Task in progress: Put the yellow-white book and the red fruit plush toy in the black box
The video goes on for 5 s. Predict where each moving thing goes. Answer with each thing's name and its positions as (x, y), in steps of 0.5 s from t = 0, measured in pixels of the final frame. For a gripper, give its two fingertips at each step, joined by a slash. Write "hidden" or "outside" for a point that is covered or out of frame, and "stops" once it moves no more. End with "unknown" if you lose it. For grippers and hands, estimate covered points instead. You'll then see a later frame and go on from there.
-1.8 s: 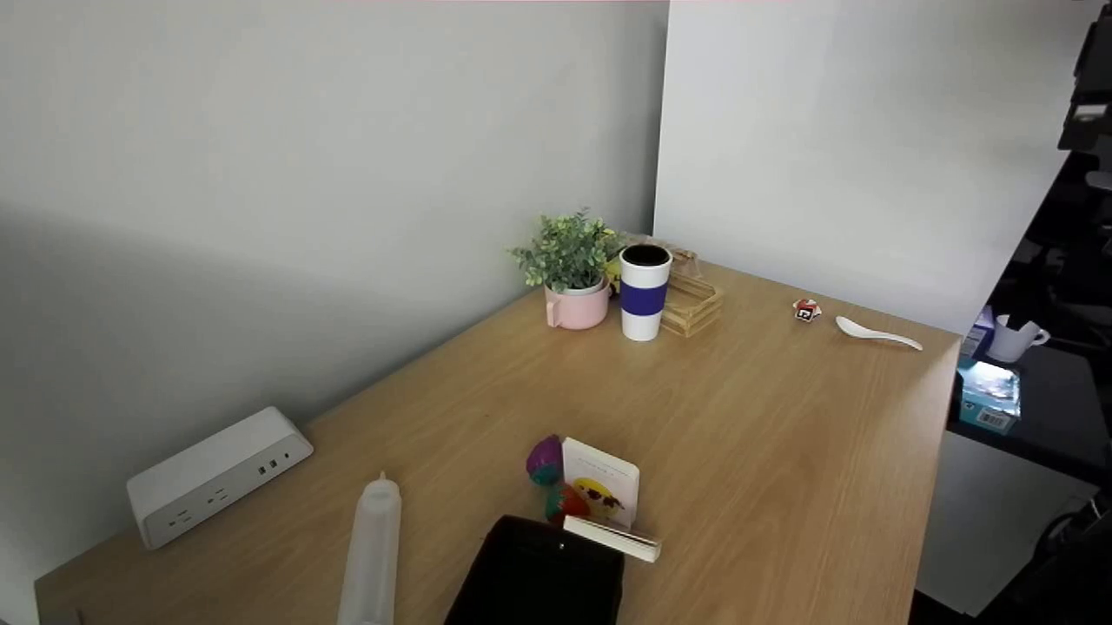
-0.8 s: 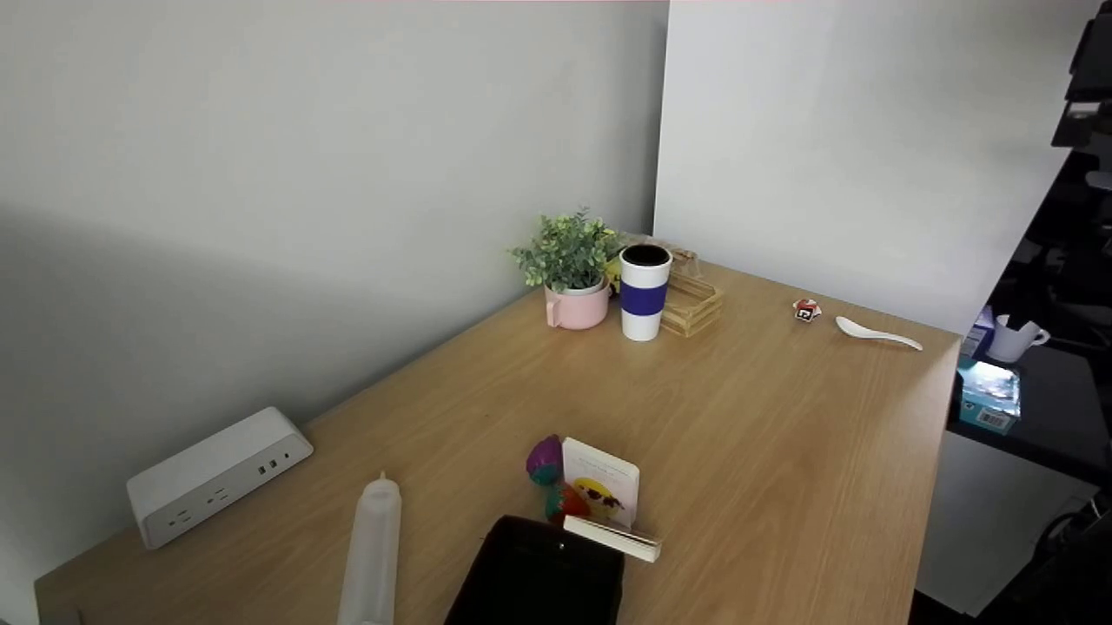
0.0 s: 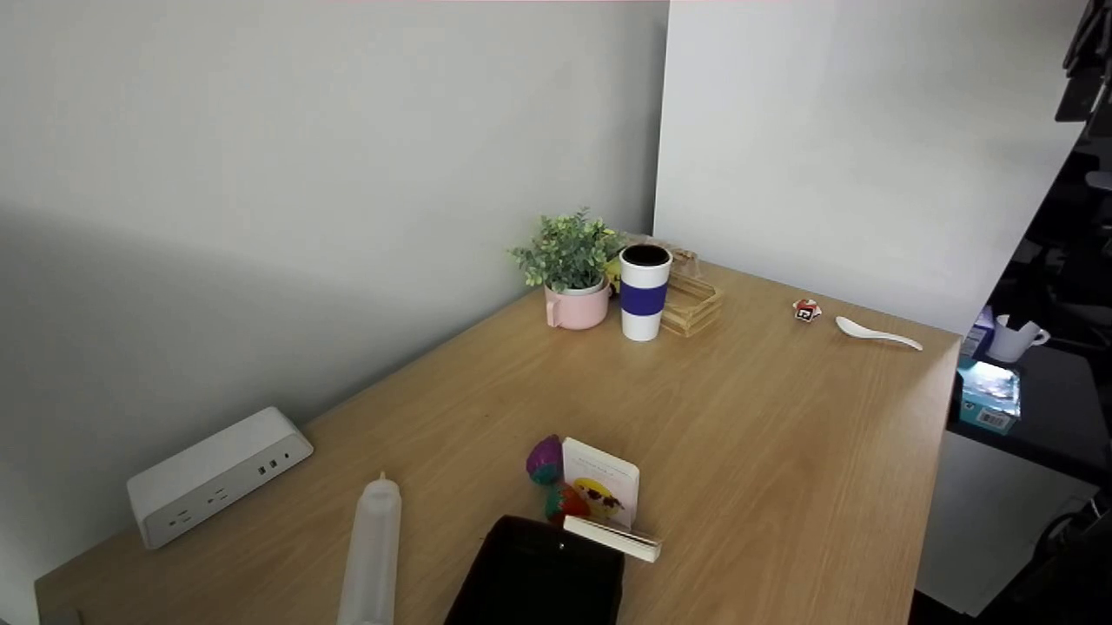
gripper: (1067, 117)/(1100, 132) (1105, 136)/outside (1105, 136)/outside (1102, 145)/outside (1091, 183)/outside (1090, 210)/outside (1085, 211)/outside (1020, 244)/outside (921, 288)/(1046, 274) (908, 293)/(1028, 279) (892, 322)/(1011, 308)

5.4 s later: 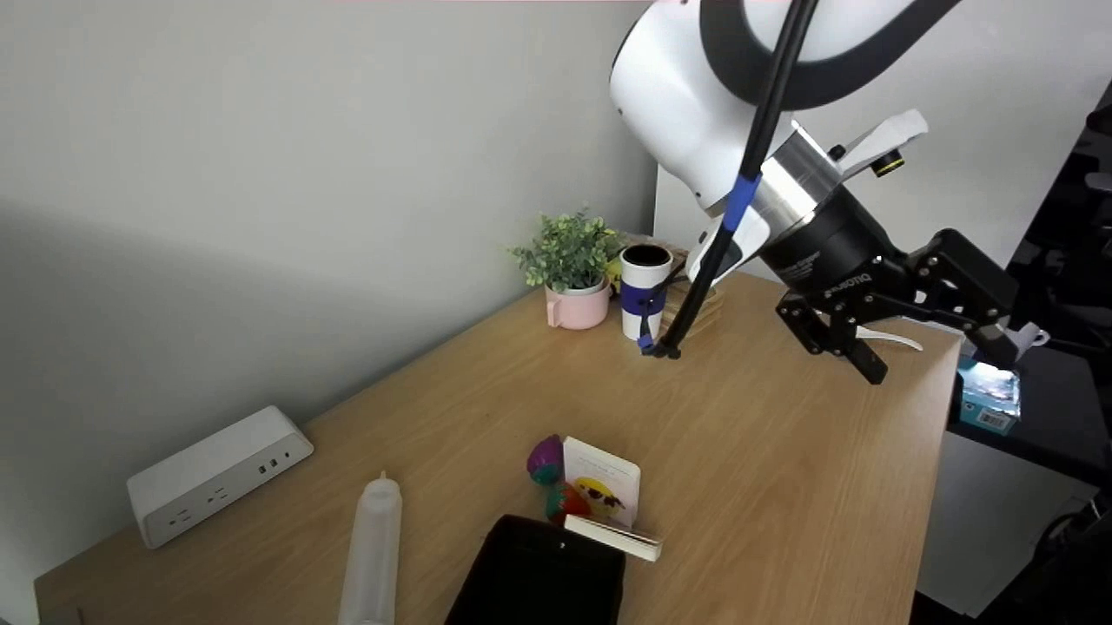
gripper: (881, 375)/(998, 359) (872, 375)/(986, 360) (772, 398)/(862, 409) (736, 425)/(813, 454) (757, 430)/(833, 459) (768, 466)/(824, 519) (676, 458)/(680, 531) (674, 459)/(675, 532) (661, 436)/(637, 501) (662, 421)/(639, 484) (668, 415)/(656, 473)

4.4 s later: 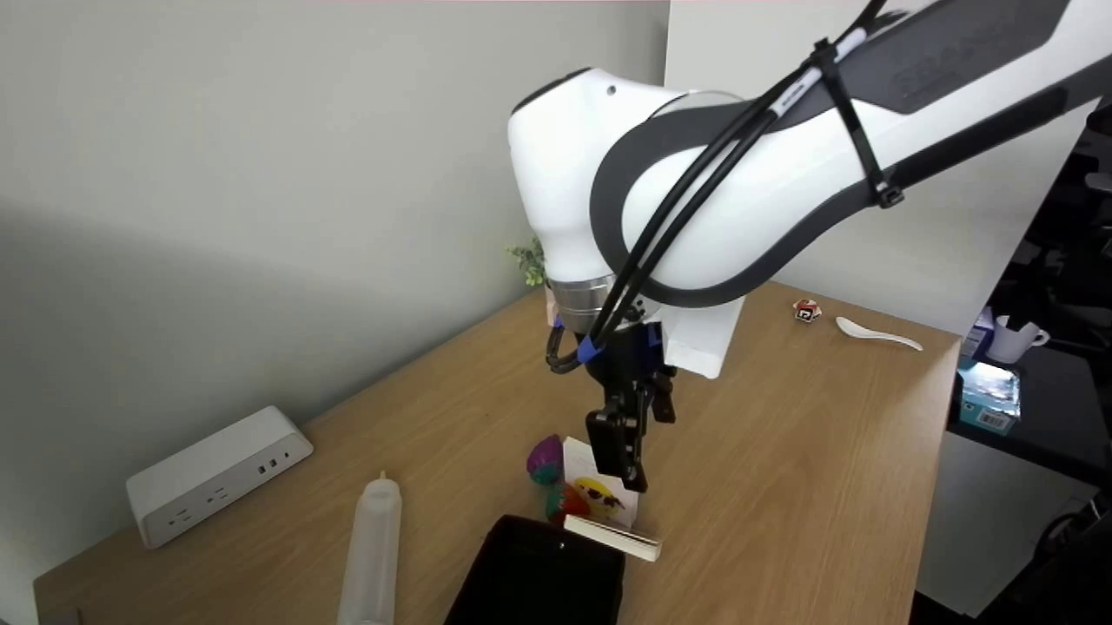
yellow-white book: (599, 484) (599, 484) (599, 484) (599, 484) (600, 482) (601, 476) (603, 471) (591, 450) (577, 427) (564, 420) (555, 445)
gripper: (662, 422)/(637, 484) (667, 415)/(655, 474) (668, 418)/(656, 475) (650, 423)/(630, 478) (643, 434)/(618, 488) (636, 465)/(617, 502) (622, 486)/(618, 495) (617, 473)/(612, 481) (596, 440)/(590, 448) (586, 431)/(580, 440) (570, 466)/(566, 477)

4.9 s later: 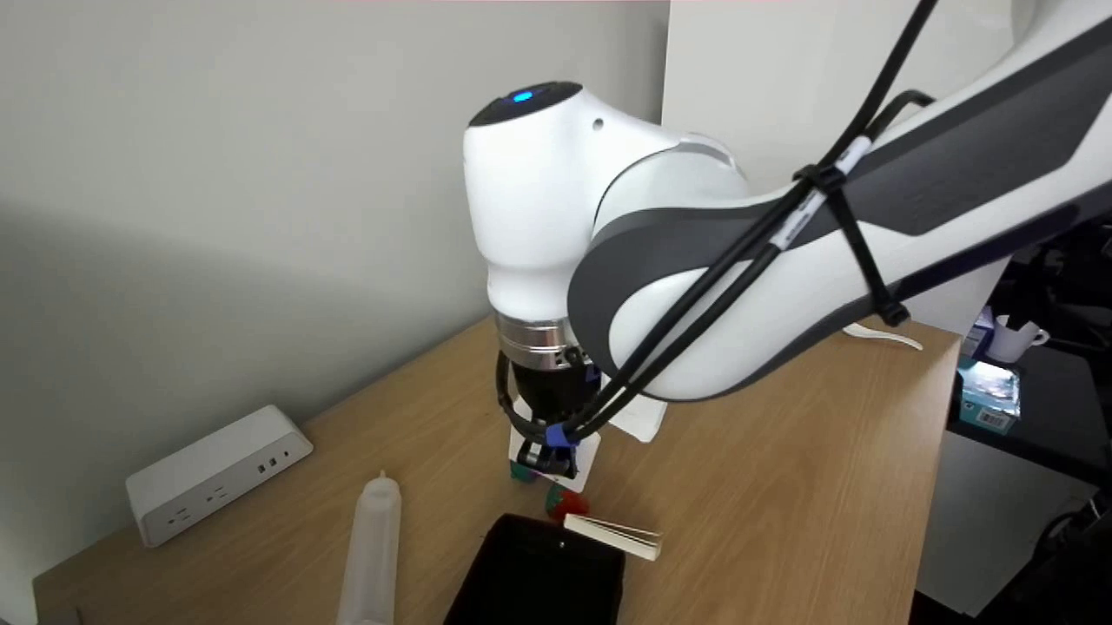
yellow-white book: (554, 441) (558, 470) (561, 462) (573, 478) (598, 533) (573, 533) (561, 526) (555, 527) (548, 527) (542, 527) (539, 521)
black box: (535, 590) (535, 590) (535, 590) (535, 590) (535, 590) (514, 596) (506, 597) (506, 597) (506, 597) (505, 597) (499, 585)
gripper: (571, 460)/(567, 470) (576, 486)/(573, 497) (580, 478)/(578, 489) (595, 493)/(593, 505) (618, 546)/(618, 558) (594, 549)/(592, 561) (583, 543)/(581, 554) (572, 533)/(570, 545) (563, 531)/(561, 541) (565, 544)/(563, 555) (567, 520)/(563, 529)

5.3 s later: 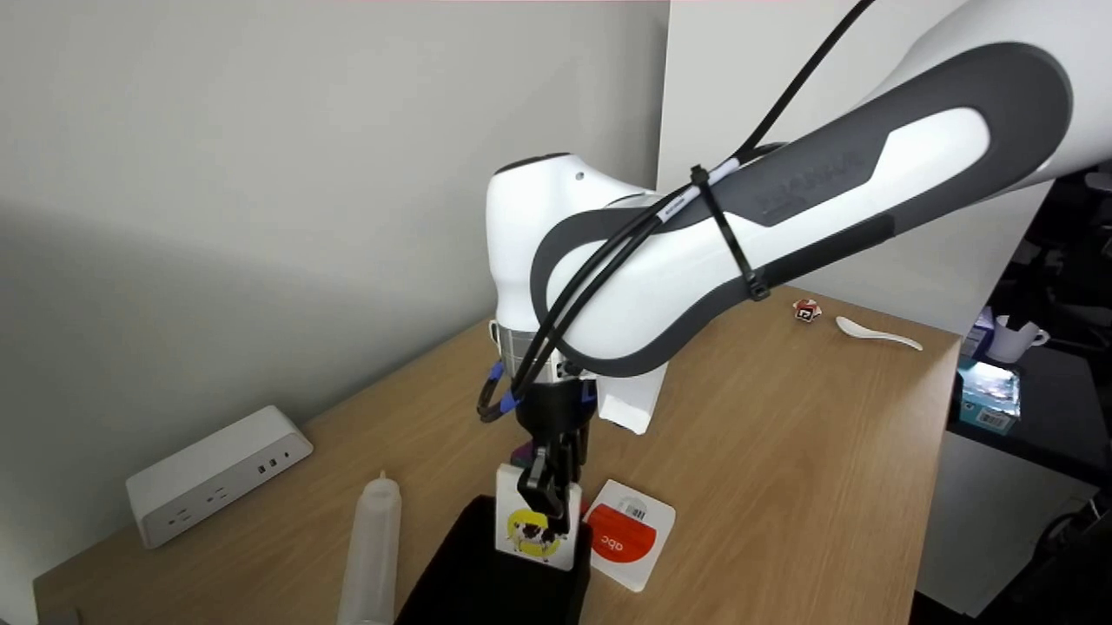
gripper: (568, 511)/(561, 527) (575, 489)/(554, 538) (575, 481)/(548, 541) (570, 464)/(539, 530) (576, 428)/(539, 490) (576, 400)/(534, 454) (604, 396)/(573, 451) (628, 393)/(614, 449) (617, 390)/(602, 445) (592, 416)/(595, 470) (595, 426)/(608, 477)

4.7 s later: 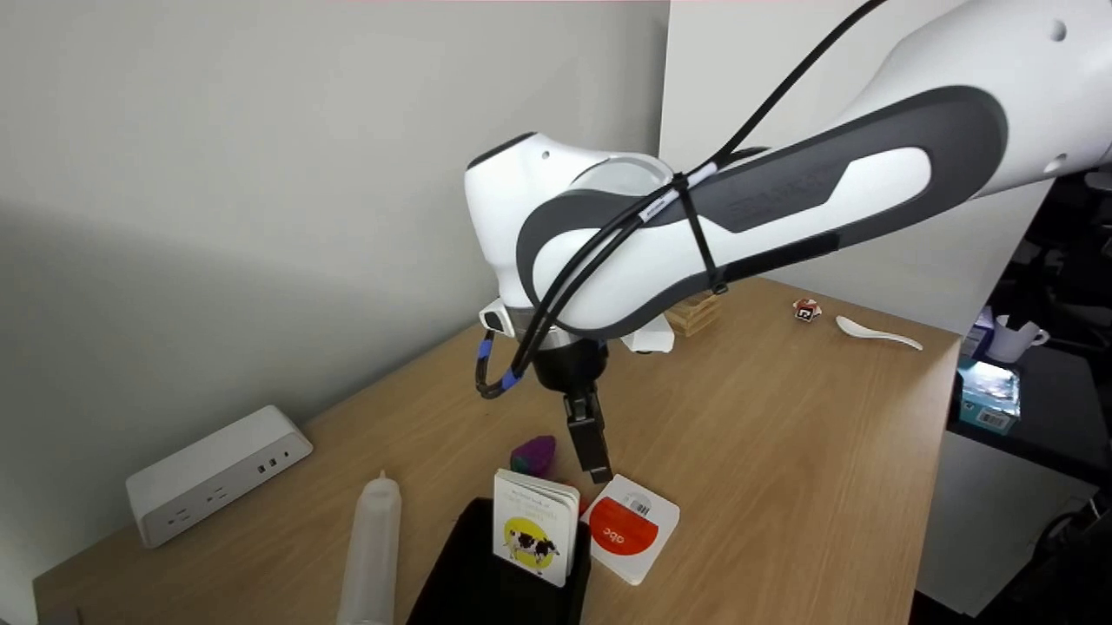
gripper: (593, 425)/(604, 477) (590, 425)/(602, 477) (574, 437)/(562, 492) (579, 445)/(558, 500) (573, 445)/(553, 499) (573, 441)/(552, 494) (565, 421)/(539, 471) (551, 422)/(506, 458) (548, 439)/(494, 467) (531, 442)/(468, 453) (531, 457)/(469, 477)

